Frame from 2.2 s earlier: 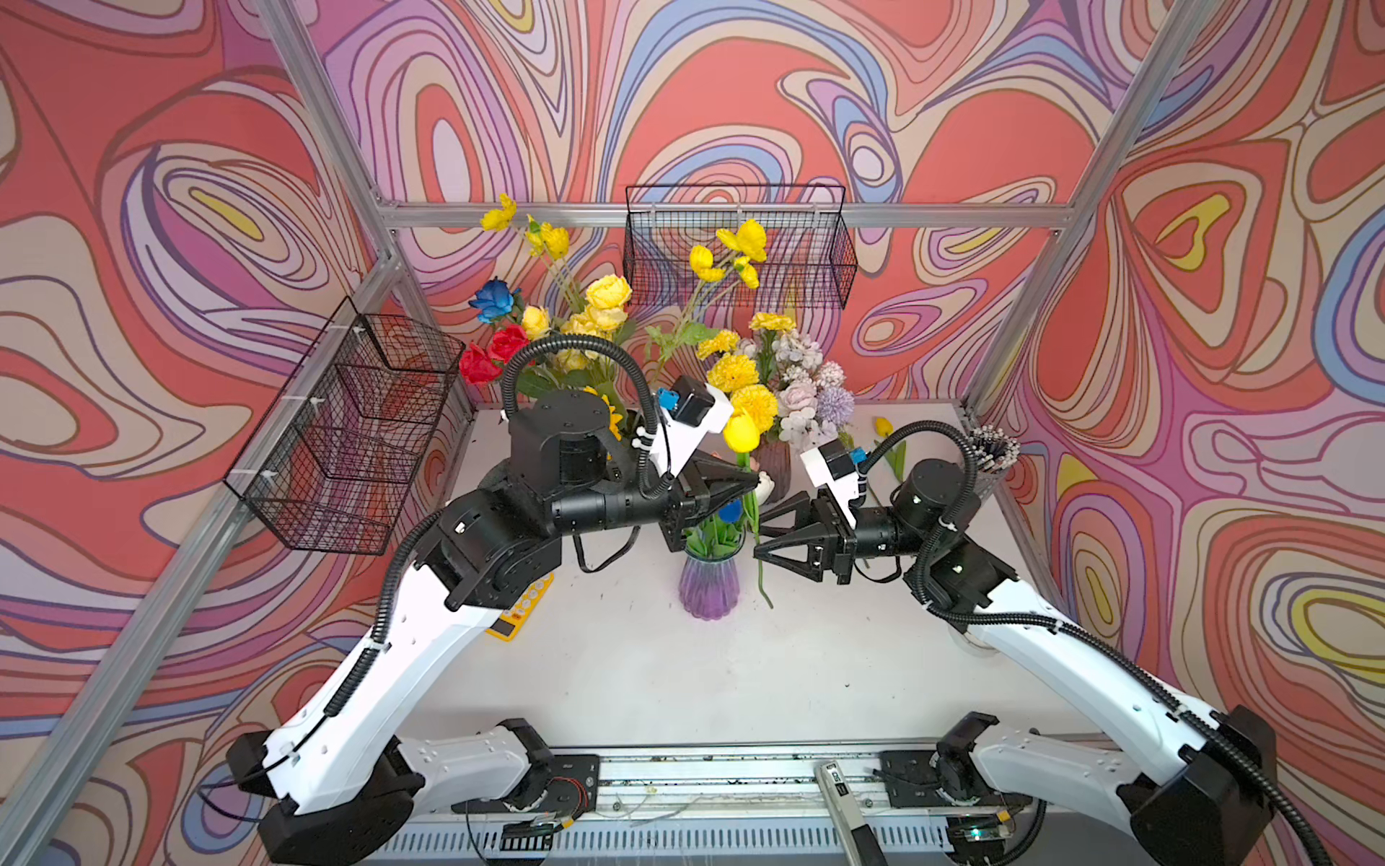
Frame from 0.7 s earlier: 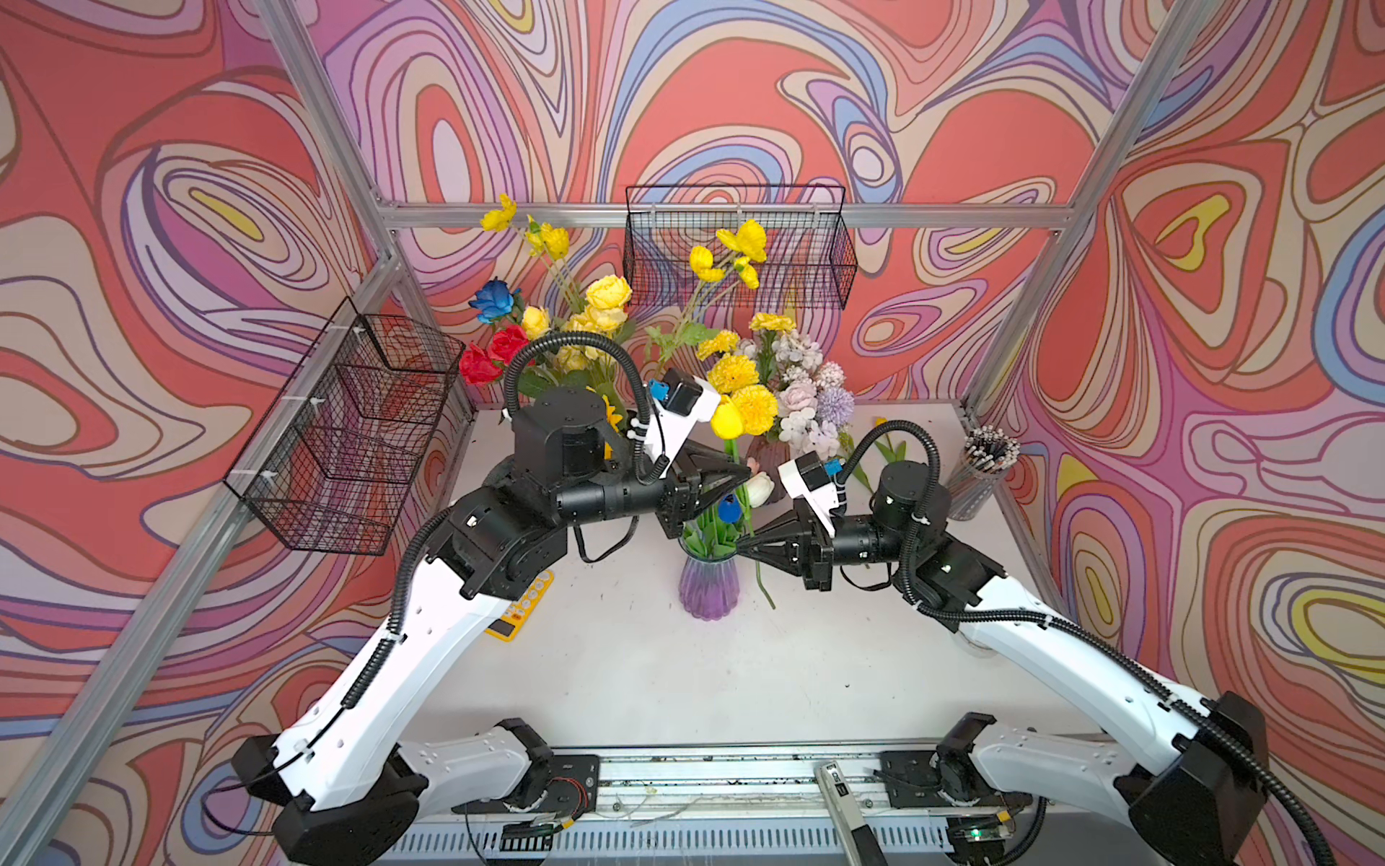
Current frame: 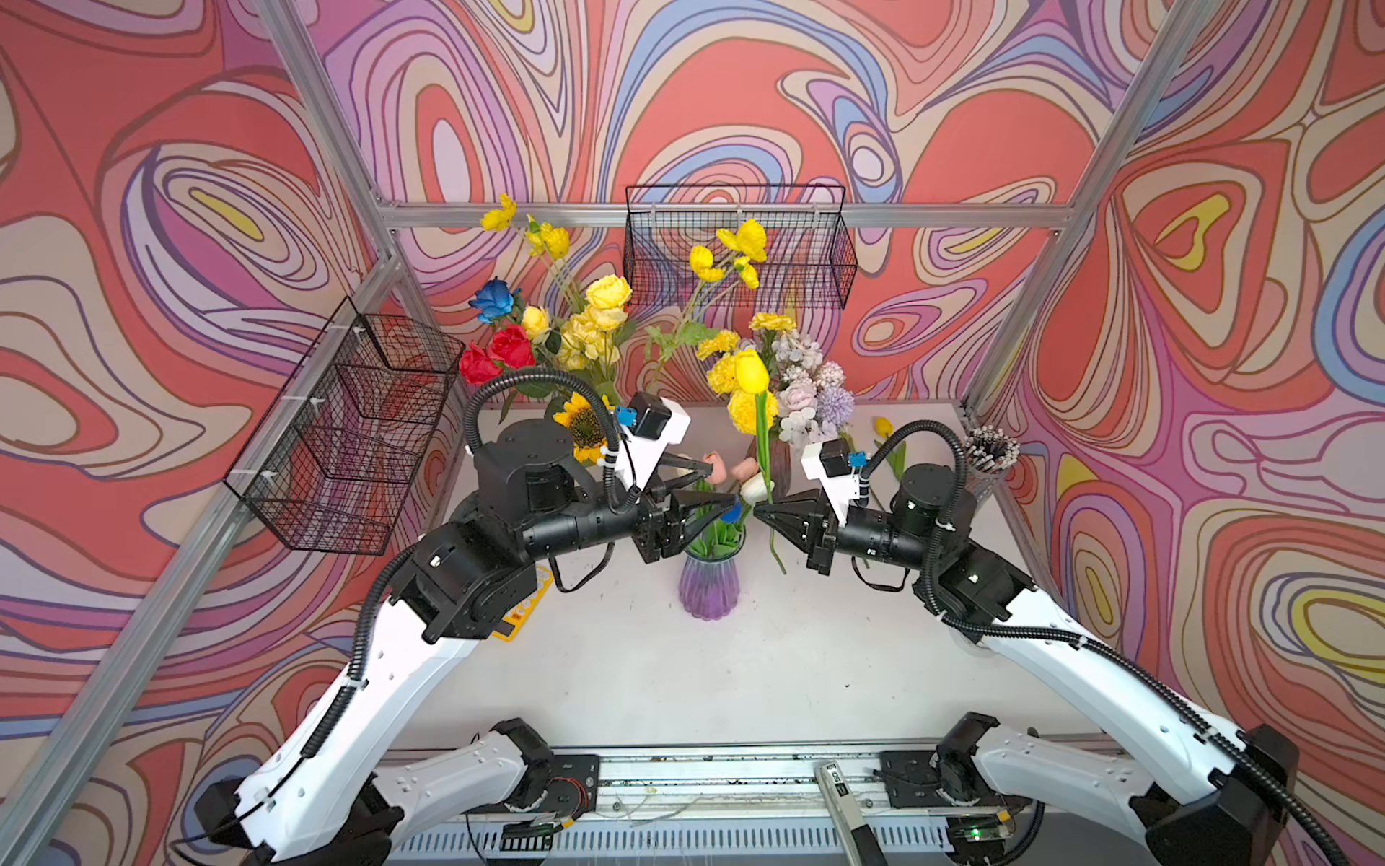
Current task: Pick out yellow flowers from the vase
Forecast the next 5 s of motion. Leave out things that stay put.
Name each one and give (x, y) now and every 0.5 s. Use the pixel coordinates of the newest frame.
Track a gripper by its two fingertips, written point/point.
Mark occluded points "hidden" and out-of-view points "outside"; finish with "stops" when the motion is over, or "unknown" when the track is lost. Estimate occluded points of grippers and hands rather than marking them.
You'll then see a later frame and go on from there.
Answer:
yellow tulip: (762, 448) (844, 418) (861, 431) (879, 444) (896, 457) (885, 464) (876, 471) (876, 476) stops
robot's left gripper: (709, 471)/(732, 501) (646, 488)/(680, 517) (603, 527)/(641, 549) (579, 550)/(619, 568) (572, 555)/(612, 571) (562, 563)/(607, 580) (552, 569)/(599, 586) (548, 571)/(596, 587) stops
robot's right gripper: (755, 509)/(755, 509) (830, 448)/(830, 448) (882, 439)/(882, 439) (890, 469)/(890, 469) (893, 496)/(893, 496) (882, 502)/(882, 502) (877, 504)/(877, 504) (878, 507)/(878, 507) (876, 512)/(879, 512) (881, 502)/(890, 502) (894, 484)/(909, 485)

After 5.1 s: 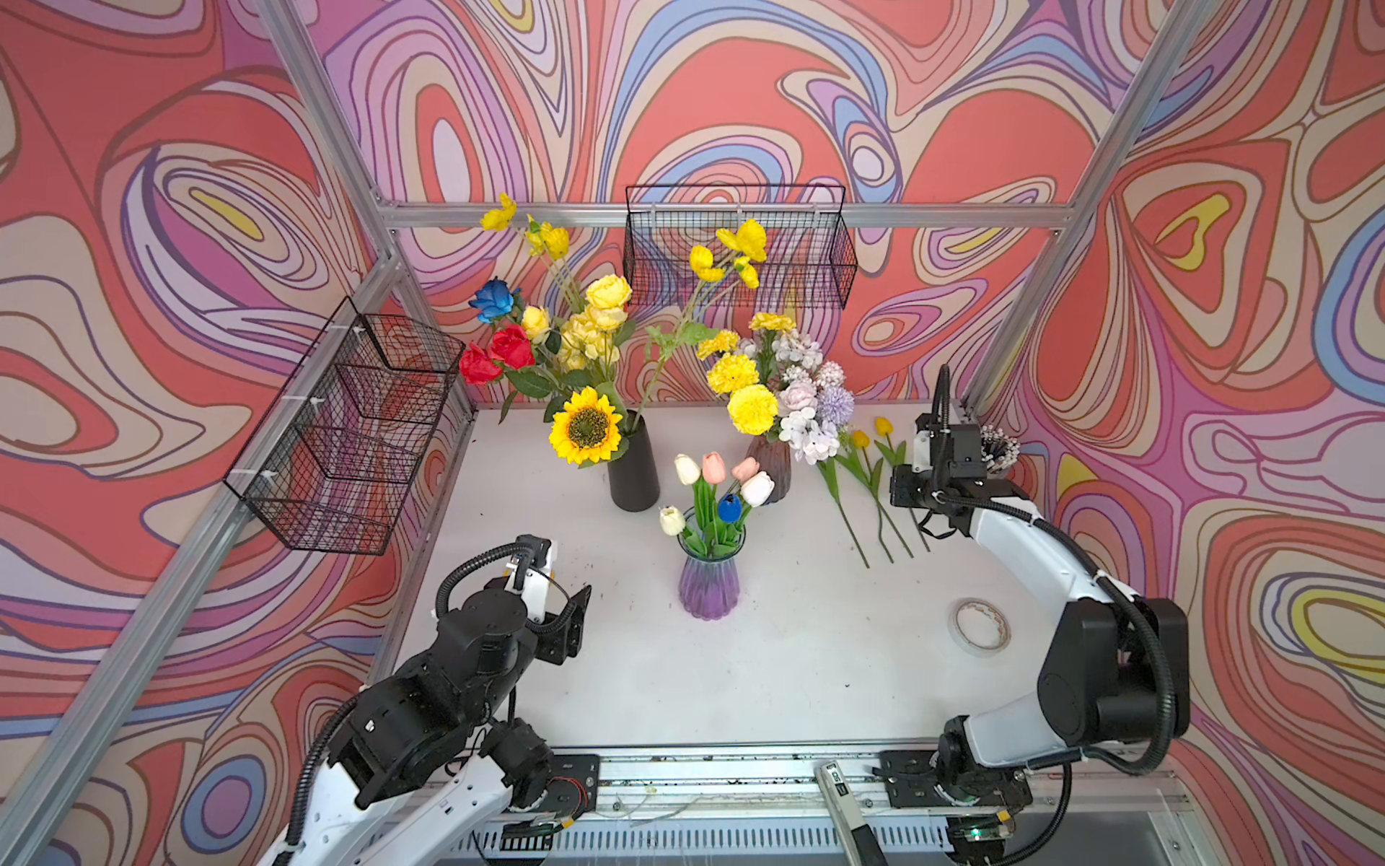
robot's left gripper: (539, 574)/(589, 589) (547, 568)/(597, 583) (563, 558)/(611, 573) (567, 554)/(614, 569) (569, 553)/(616, 569) (568, 553)/(614, 569) (566, 554)/(613, 569) (562, 555)/(609, 570) (558, 555)/(606, 570) stops
robot's right gripper: (895, 482)/(910, 483) (872, 468)/(886, 467) (867, 464)/(878, 458) (856, 495)/(870, 490) (833, 509)/(852, 503) (779, 484)/(795, 475) (752, 455)/(769, 447) (749, 434)/(766, 427) (766, 423)/(781, 417) (757, 416)/(775, 406) (764, 411)/(784, 402)

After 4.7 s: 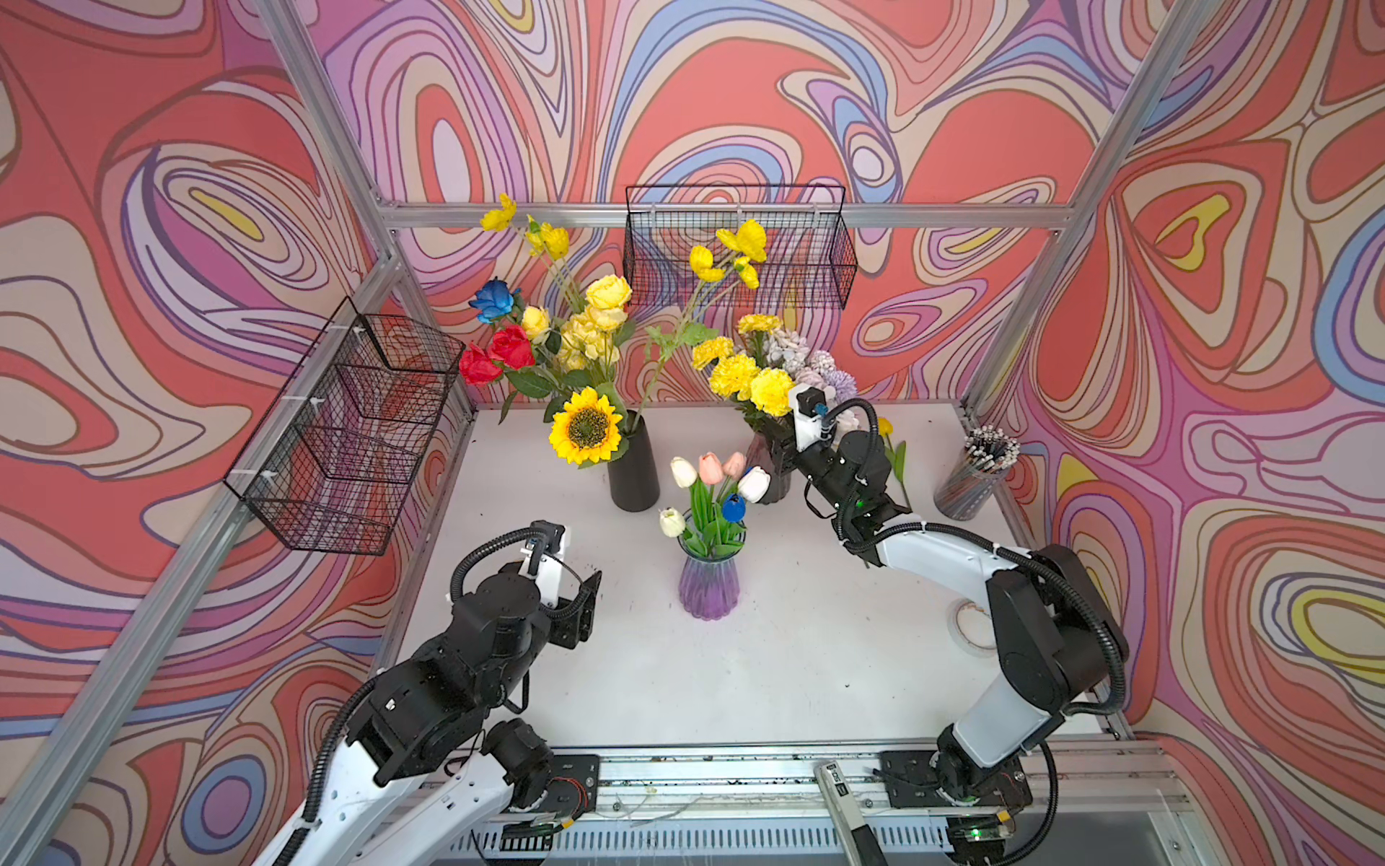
yellow carnation: (770, 418) (783, 411) (796, 413) (799, 424) (798, 424) (797, 423) (795, 417) (791, 412) (788, 407) (792, 405) (801, 398)
robot's right gripper: (759, 414)/(777, 405) (771, 405)/(790, 397) (782, 406)/(801, 396) (805, 426)/(827, 415) (797, 458)/(809, 452) (780, 440)/(794, 435) (778, 427)/(791, 422) (768, 421)/(784, 416) (766, 407)/(781, 403) (769, 405)/(774, 403) (780, 396)/(782, 395)

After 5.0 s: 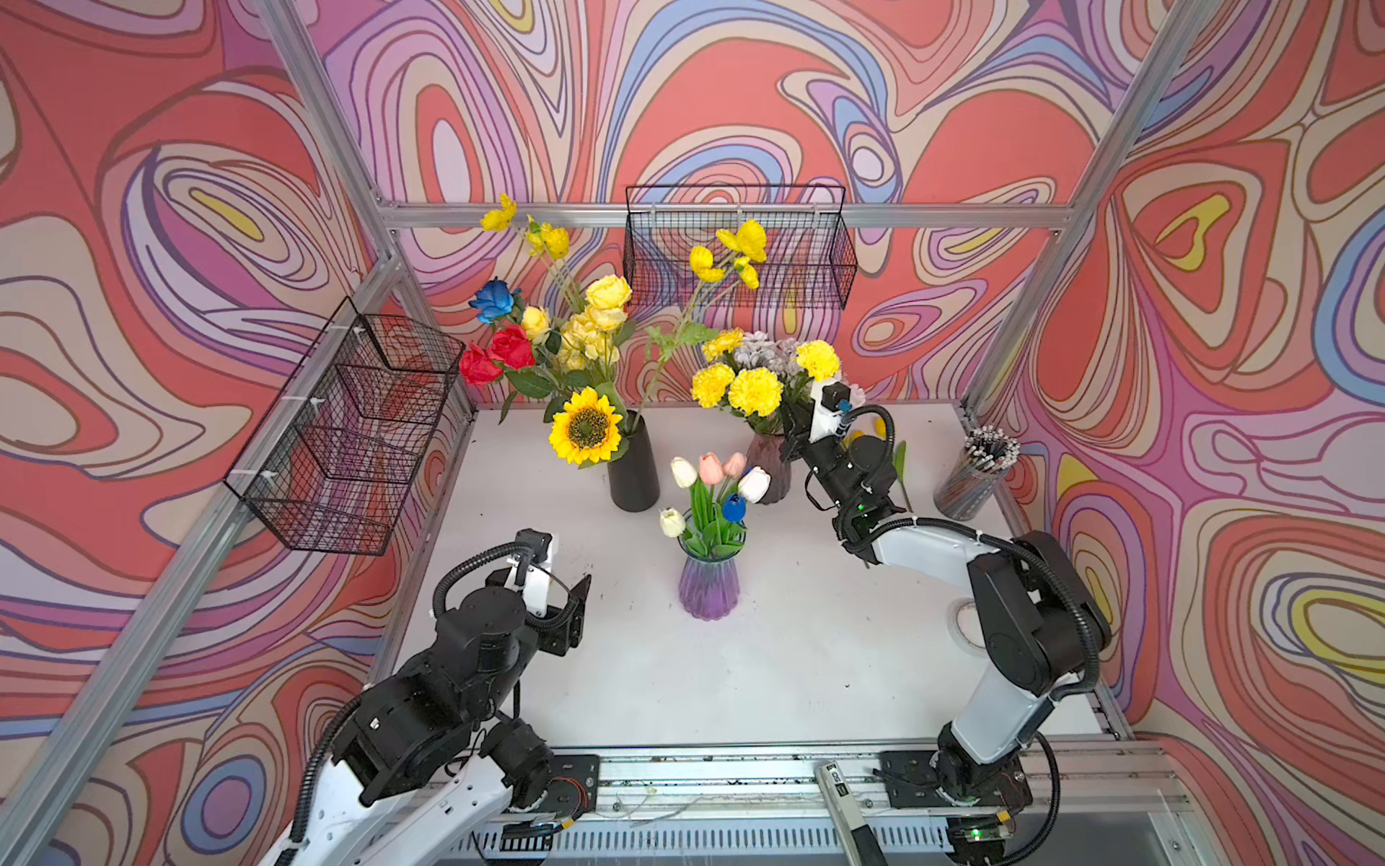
yellow carnation: (801, 398) (805, 388) (839, 344) (871, 314) (900, 334) (912, 366) (899, 416) (888, 455) (880, 475) (875, 480) (874, 488)
robot's right gripper: (779, 396)/(782, 395) (783, 387)/(785, 387) (806, 349)/(806, 349) (849, 329)/(849, 329) (891, 344)/(891, 344) (907, 391)/(907, 391) (898, 431)/(898, 431) (880, 459)/(880, 459) (866, 474)/(866, 474) stops

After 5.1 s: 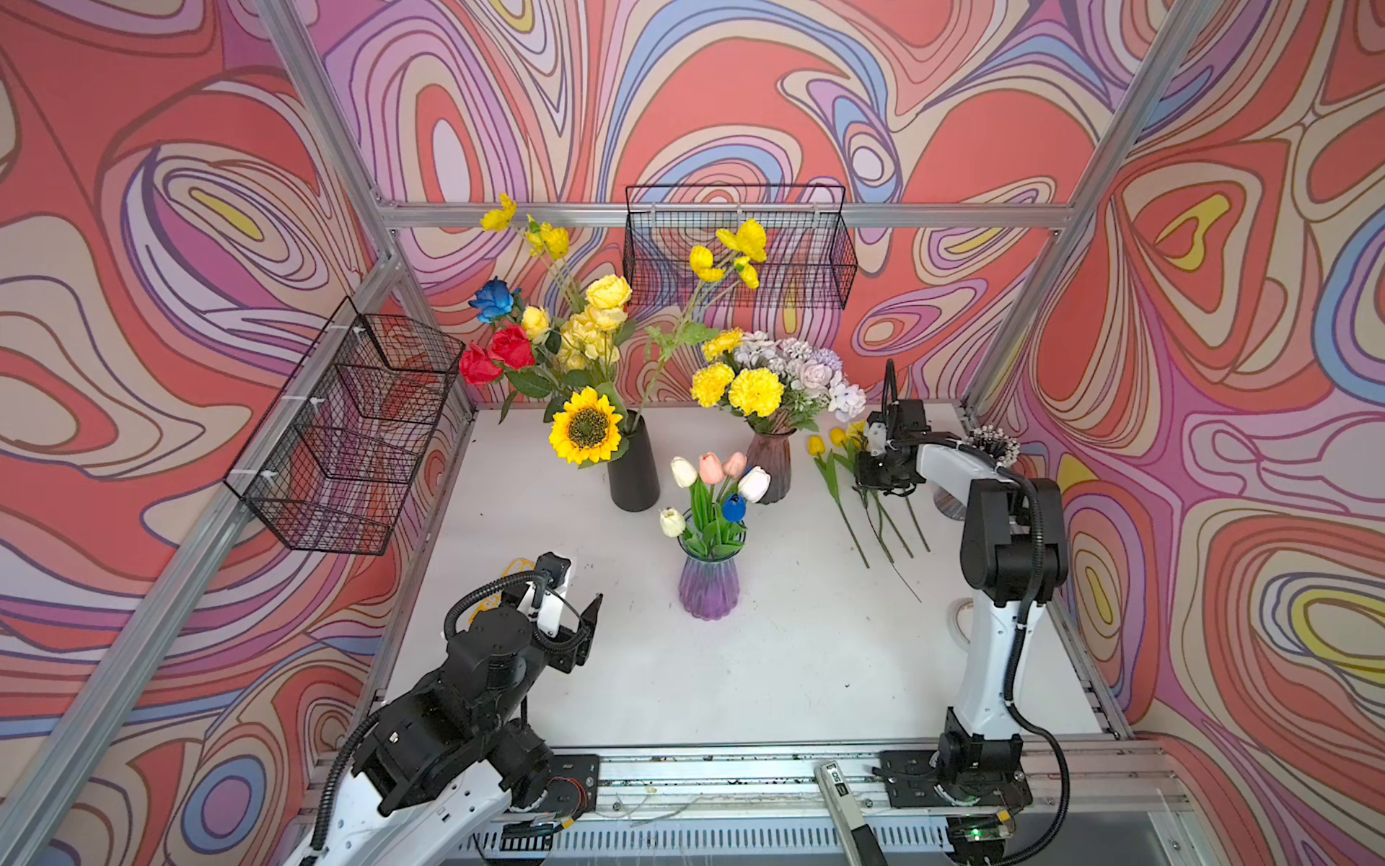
yellow carnation: (760, 414) (760, 414) (760, 414) (760, 414) (760, 414) (760, 413) (765, 409) (769, 406) (773, 403) (779, 385) (788, 370)
robot's left gripper: (553, 576)/(600, 596) (554, 576)/(601, 597) (557, 577)/(604, 598) (557, 577)/(604, 598) (561, 571)/(609, 592) (591, 545)/(639, 575) (612, 538)/(656, 577) stops
robot's right gripper: (858, 480)/(861, 480) (867, 463)/(881, 463) (879, 445)/(903, 444) (831, 440)/(847, 428) (775, 444)/(789, 430) (761, 433)/(774, 422) (755, 425)/(768, 416) (746, 412)/(756, 406) (755, 405)/(755, 405) (762, 384)/(762, 384) (770, 370)/(770, 370)

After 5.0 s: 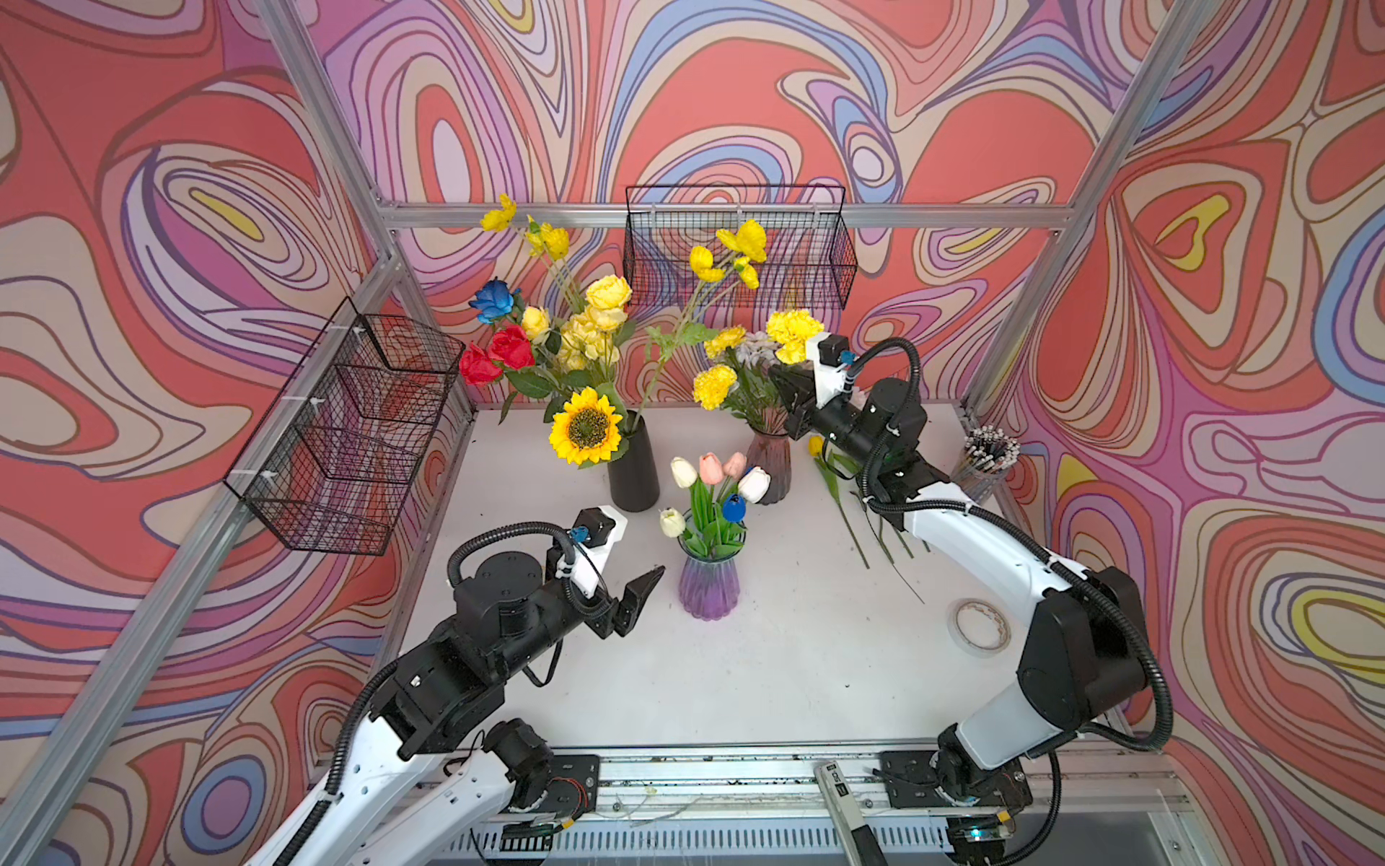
yellow carnation: (788, 370) (818, 327) (883, 288) (902, 341) (913, 398) (895, 437) (881, 468) (879, 483) stops
robot's left gripper: (618, 532)/(662, 568) (615, 532)/(659, 569) (613, 534)/(658, 571) (609, 537)/(654, 572) (601, 539)/(648, 574) (593, 543)/(640, 578) (589, 545)/(637, 579) (584, 548)/(632, 581) (581, 549)/(629, 582) (578, 551)/(627, 583) (571, 556)/(621, 588)
robot's right gripper: (770, 370)/(770, 370) (795, 330)/(795, 330) (851, 297)/(851, 297) (888, 358)/(888, 358) (908, 405)/(908, 405) (893, 439)/(893, 439) (877, 460)/(877, 460) (877, 480)/(877, 480) (884, 486)/(884, 486) (884, 486)/(888, 487) (888, 463)/(903, 465)

